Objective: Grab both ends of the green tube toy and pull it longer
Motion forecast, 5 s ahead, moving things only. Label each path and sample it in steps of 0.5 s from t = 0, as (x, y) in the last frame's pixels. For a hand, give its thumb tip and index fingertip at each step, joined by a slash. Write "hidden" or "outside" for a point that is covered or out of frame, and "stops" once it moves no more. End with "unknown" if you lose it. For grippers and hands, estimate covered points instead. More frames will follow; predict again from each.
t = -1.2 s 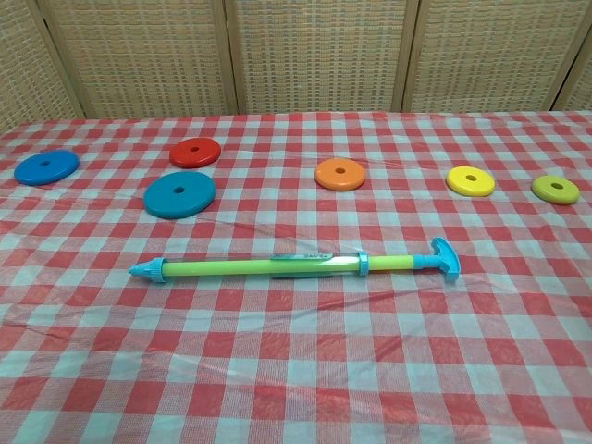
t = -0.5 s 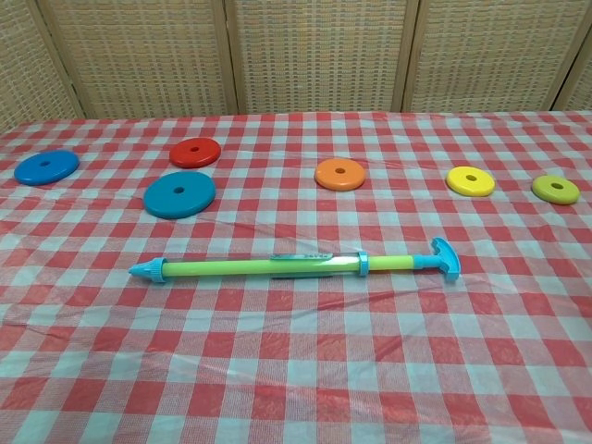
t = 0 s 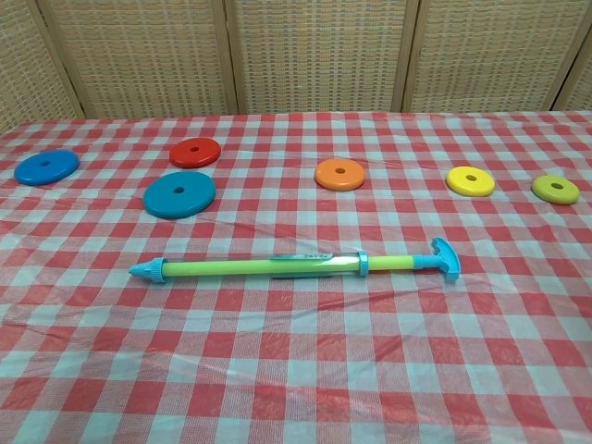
green tube toy with blue ends: (296, 265) (296, 265) (296, 265) (296, 265) (297, 265) (298, 268) (291, 243) (291, 182) (290, 163) (286, 156) (282, 153)
left robot hand: outside outside outside outside outside outside outside outside outside (71, 177)/(85, 135) (110, 173)/(120, 136)
right robot hand: outside (557, 224)/(519, 87) (431, 265)/(413, 224) (414, 265)/(400, 240) (421, 275)/(407, 251) (433, 271)/(426, 251) (438, 232)/(436, 217) (428, 180)/(429, 164) (415, 160)/(417, 144) (410, 156)/(413, 140) (409, 154)/(412, 137)

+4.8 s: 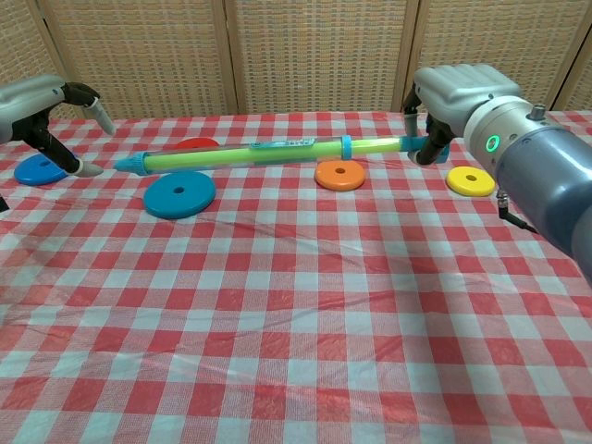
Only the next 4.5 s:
green tube toy with blue ends: (283, 153) (279, 153) (276, 149) (279, 145) (281, 141) (272, 141) (279, 147) (302, 175) (325, 214) (322, 214)
left robot hand: (102, 171)/(113, 132) (122, 175)/(131, 142) (141, 169)/(148, 138) (148, 164)/(151, 138) (131, 167)/(132, 142) (72, 181)/(76, 156) (41, 191)/(45, 167) (42, 206)/(54, 154) (41, 228)/(62, 132) outside
right robot hand: (410, 154)/(413, 137) (408, 155)/(411, 138) (407, 155)/(410, 138) (412, 153)/(416, 136) (427, 141)/(431, 124) (472, 126)/(476, 108) (520, 127)/(527, 109) (549, 149)/(545, 102) (581, 180)/(561, 89) outside

